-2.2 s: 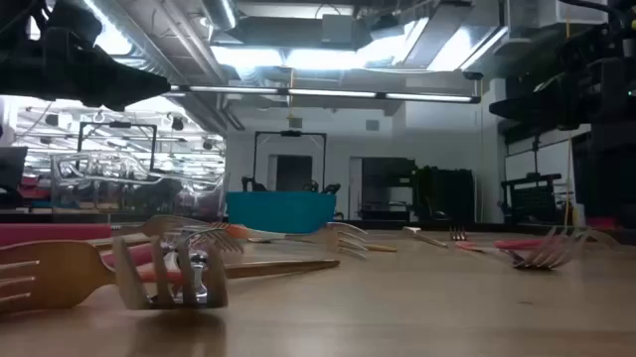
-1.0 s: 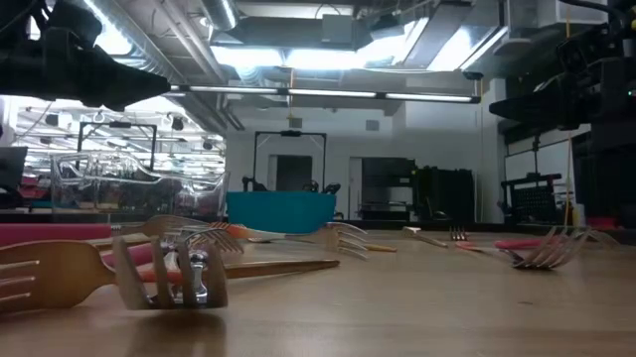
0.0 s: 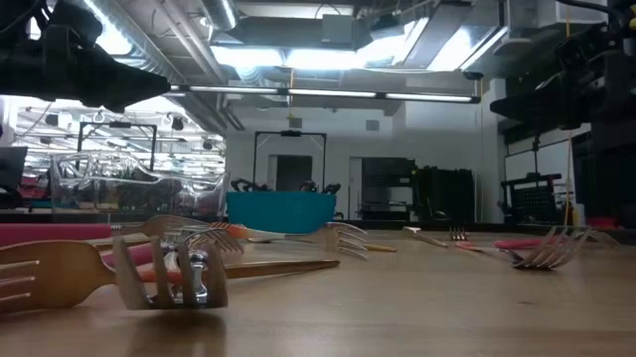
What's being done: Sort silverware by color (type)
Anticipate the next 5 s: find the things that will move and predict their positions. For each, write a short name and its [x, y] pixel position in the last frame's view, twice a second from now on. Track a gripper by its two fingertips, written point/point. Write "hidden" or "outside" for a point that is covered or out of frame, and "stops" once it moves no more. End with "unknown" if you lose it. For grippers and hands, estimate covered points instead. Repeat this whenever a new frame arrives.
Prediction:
robot's right gripper: [491, 109]/[491, 109] [497, 86]/[497, 86] [507, 37]/[497, 51] [509, 13]/[493, 38] [490, 27]/[477, 51] [512, 148]/[499, 157] [546, 218]/[527, 217] [564, 246]/[539, 241] [565, 254]/[544, 249] [563, 254]/[550, 252] [558, 253]/[554, 253]

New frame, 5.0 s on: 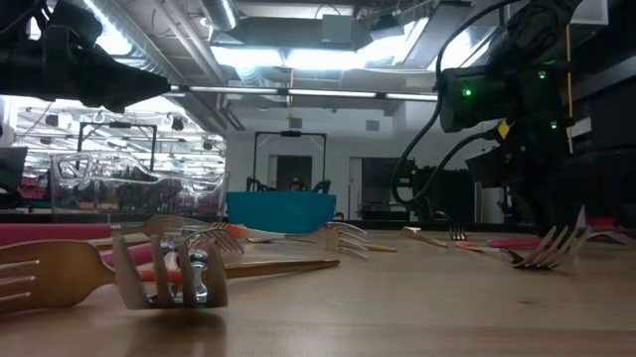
pink-handled fork: [559, 241] [545, 162] [530, 83] [588, 10] hidden hidden hidden hidden hidden hidden hidden
robot's right gripper: [558, 253]/[554, 253] [519, 218]/[516, 218] [495, 86]/[492, 89] outside outside outside outside outside outside outside outside

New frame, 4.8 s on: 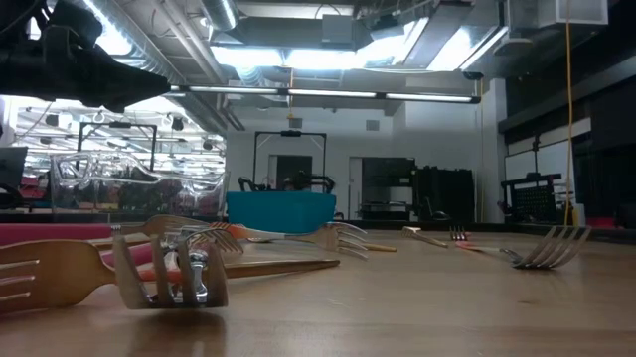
copper-toned metal fork: [459, 235] [459, 235] [459, 235] [459, 235] [459, 235] [459, 235] [459, 235] [459, 235] [459, 235] [458, 233] [453, 223]
robot's right gripper: outside outside outside [497, 108]/[485, 108] [445, 137]/[438, 137] [464, 194]/[456, 193] [464, 214]/[455, 212] [455, 226]/[448, 223] [462, 230]/[454, 228] [471, 247]/[463, 246] [468, 246]/[467, 245]

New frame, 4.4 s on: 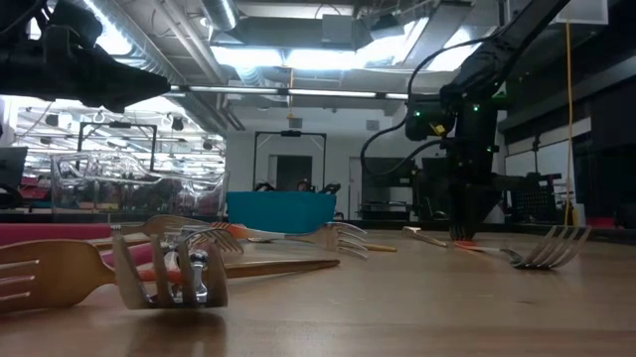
copper-toned metal fork: [459, 235] [454, 225] [449, 216] [405, 175] [337, 129] [302, 135] [294, 173] [301, 188] [303, 189] [303, 189] hidden
teal bowl: [281, 212] [281, 212] [281, 212] [281, 212] [281, 212] [281, 212] [281, 212] [296, 212] stops
robot's right gripper: [471, 247]/[463, 245] [468, 247]/[467, 247] [457, 227]/[457, 227] [413, 176]/[413, 176] [324, 109]/[324, 109] [301, 137]/[301, 137] [295, 175]/[295, 175] [305, 194]/[305, 194] stops

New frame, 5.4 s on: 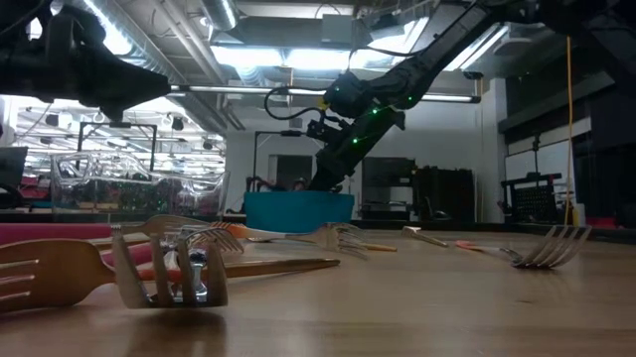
robot's left gripper: [171, 90]/[168, 83] [172, 76]/[169, 67] [183, 72]/[182, 63] [216, 61]/[217, 53] [263, 64]/[265, 56] [275, 100]/[278, 95] [276, 107]/[279, 103] [244, 147]/[248, 141] [184, 164]/[186, 148] [51, 194]/[64, 180] [112, 199]/[123, 190]
robot's right gripper: [306, 194]/[308, 193] [315, 141]/[317, 141] [367, 74]/[367, 76] [410, 51]/[407, 53] [426, 107]/[426, 109] [417, 163]/[422, 166] [419, 183]/[426, 186] [418, 203]/[425, 206] stops

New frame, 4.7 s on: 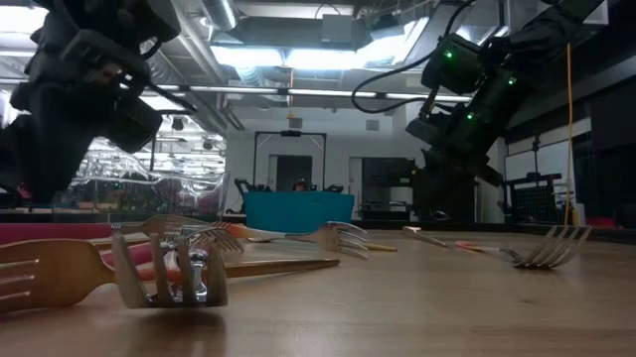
pink-handled fork: [101, 231] [101, 231] [101, 231] [101, 231] [101, 231] [101, 231] [115, 217] [150, 180] [231, 145] [293, 120] [344, 76]
robot's left gripper: [48, 203]/[62, 191] [146, 182]/[155, 175] [121, 208]/[129, 204] [98, 231]/[105, 230] [114, 231]/[121, 231] [113, 245]/[119, 246] [115, 240]/[117, 240] [173, 192]/[175, 191] [269, 144]/[271, 142] [313, 120]/[315, 117] [364, 66]/[366, 63]
robot's right gripper: [418, 204]/[425, 207] [418, 204]/[425, 207] [418, 204]/[425, 207] [418, 204]/[425, 207] [418, 204]/[425, 207] [418, 204]/[425, 207] [419, 204]/[425, 207] [393, 174]/[397, 178] [389, 114]/[390, 118] [409, 74]/[407, 81] [443, 41]/[439, 52]

